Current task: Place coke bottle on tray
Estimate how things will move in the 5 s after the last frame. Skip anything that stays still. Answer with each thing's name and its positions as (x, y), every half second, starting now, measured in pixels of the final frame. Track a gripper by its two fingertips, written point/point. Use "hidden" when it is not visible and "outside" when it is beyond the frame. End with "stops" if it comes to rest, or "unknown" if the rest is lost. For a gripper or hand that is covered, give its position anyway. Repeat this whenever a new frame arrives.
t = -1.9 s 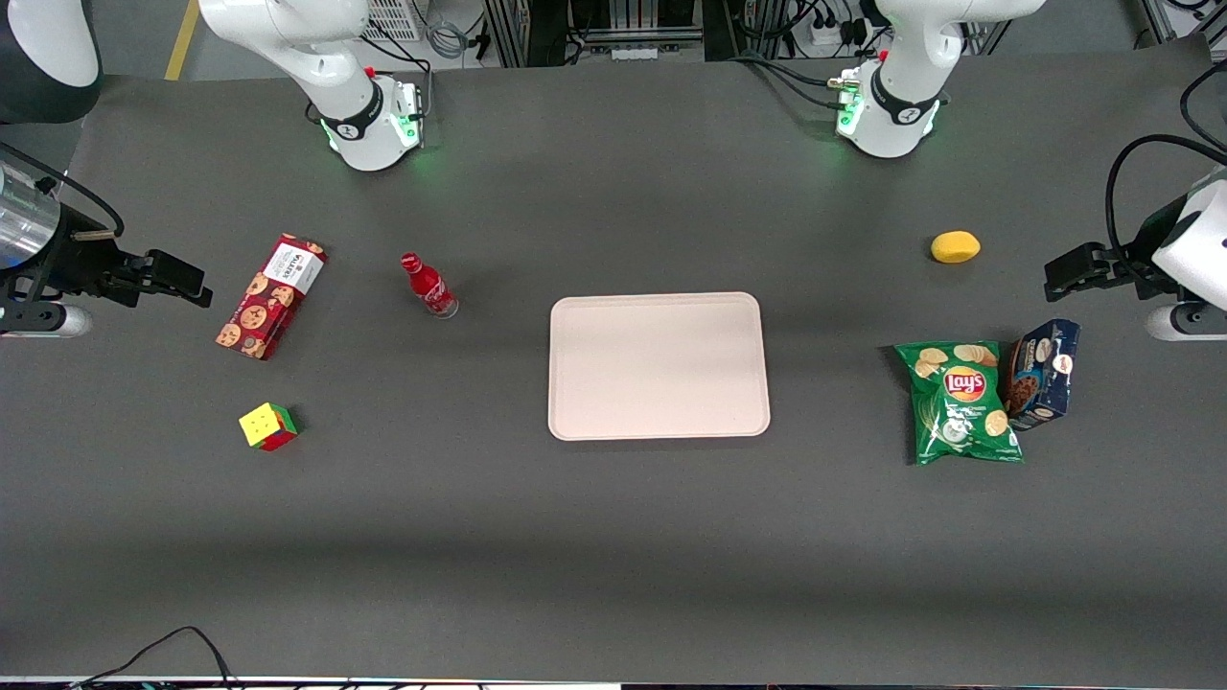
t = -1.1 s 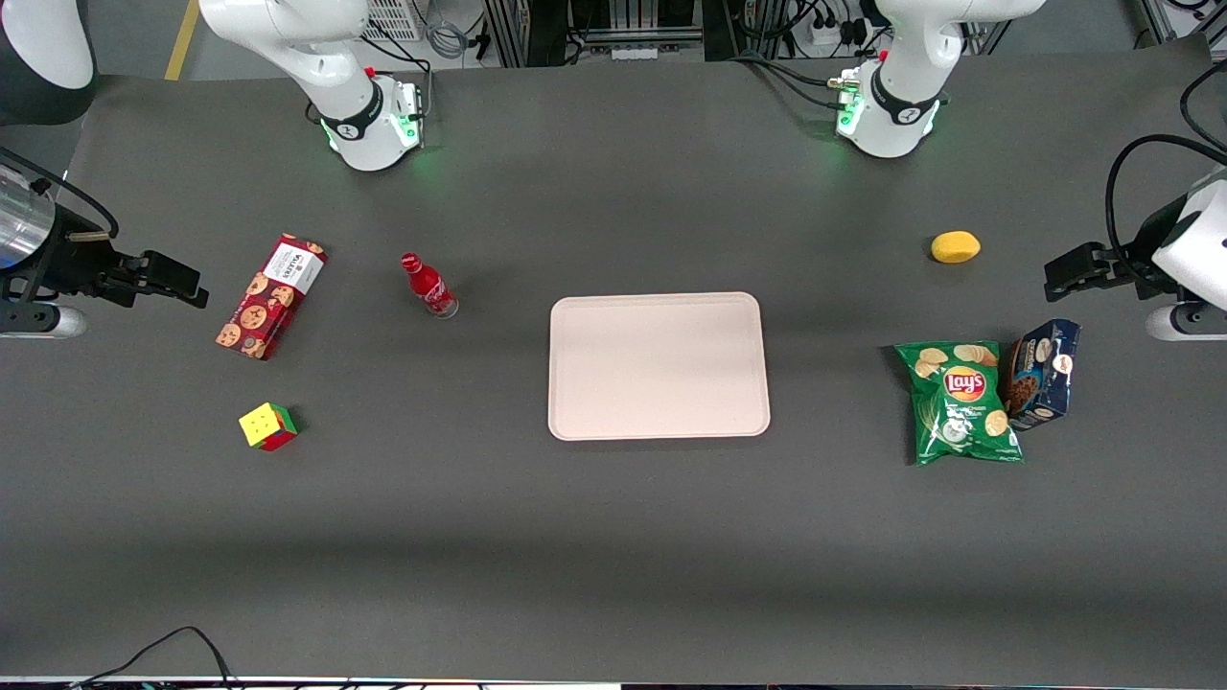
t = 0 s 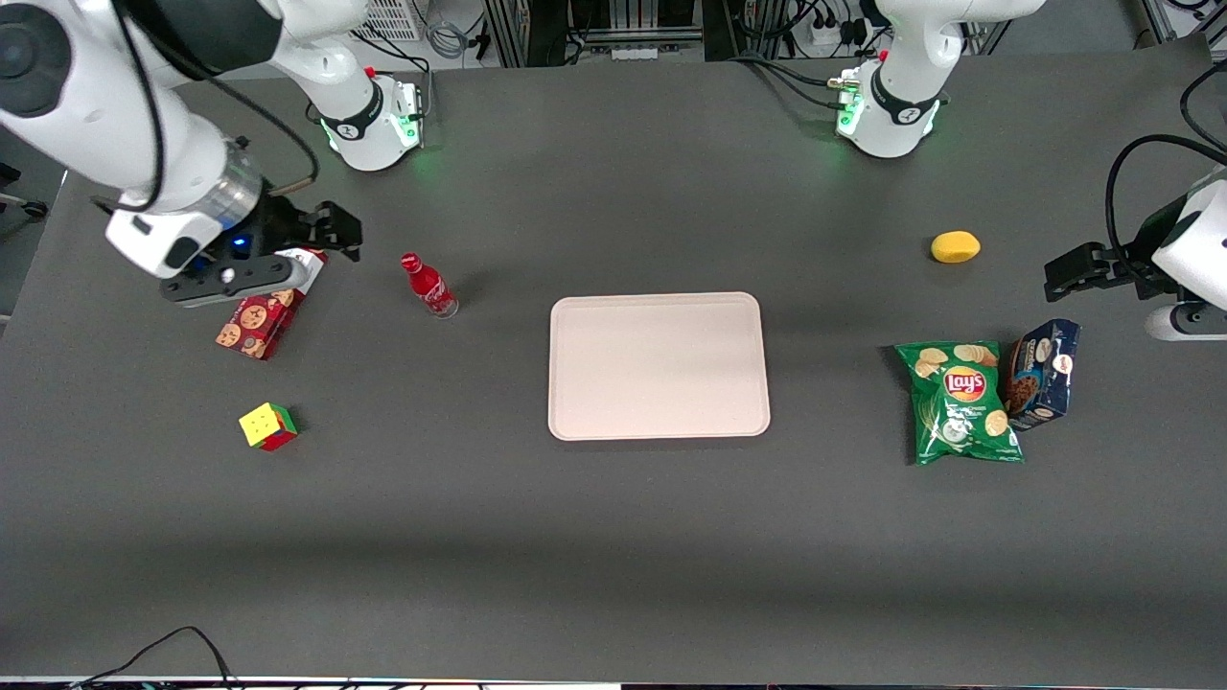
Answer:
red coke bottle: (429, 286) (429, 286) (429, 286) (429, 286) (429, 286) (429, 286) (429, 286) (429, 286) (418, 274) (400, 256) (407, 243)
gripper: (287, 268)/(356, 255) (353, 277)/(415, 264) (371, 286)/(426, 273) (374, 287)/(427, 274) (386, 287)/(437, 274) (390, 287)/(441, 273) (392, 284)/(442, 271) (398, 284)/(439, 273) (410, 282)/(435, 275) (392, 264)/(420, 256) (347, 226)/(380, 217)

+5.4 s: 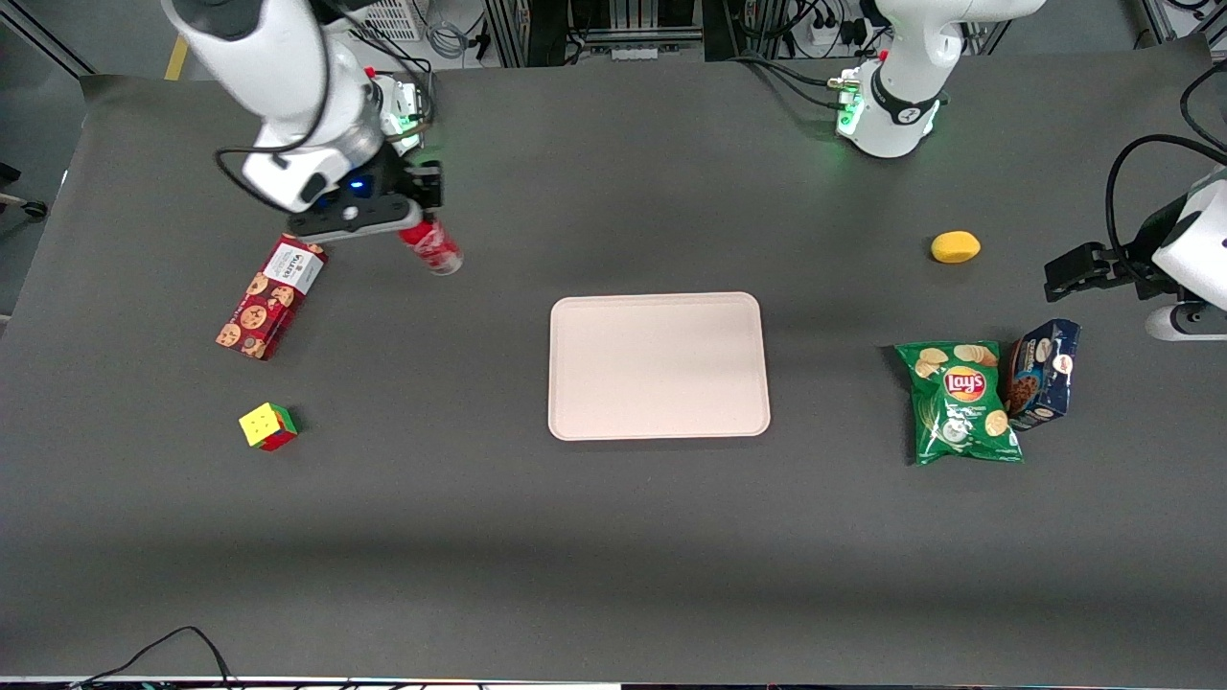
red coke bottle: (426, 236) (528, 270) (560, 332) (560, 345) (564, 348) stops
gripper: (393, 225)/(427, 219) (520, 256)/(552, 252) (543, 332)/(572, 329) (539, 341)/(567, 339) (543, 348)/(570, 347) (553, 351)/(580, 351) (554, 351)/(581, 352) (539, 349)/(594, 350) (542, 353)/(599, 351) (429, 335)/(496, 315) (297, 288)/(365, 277)

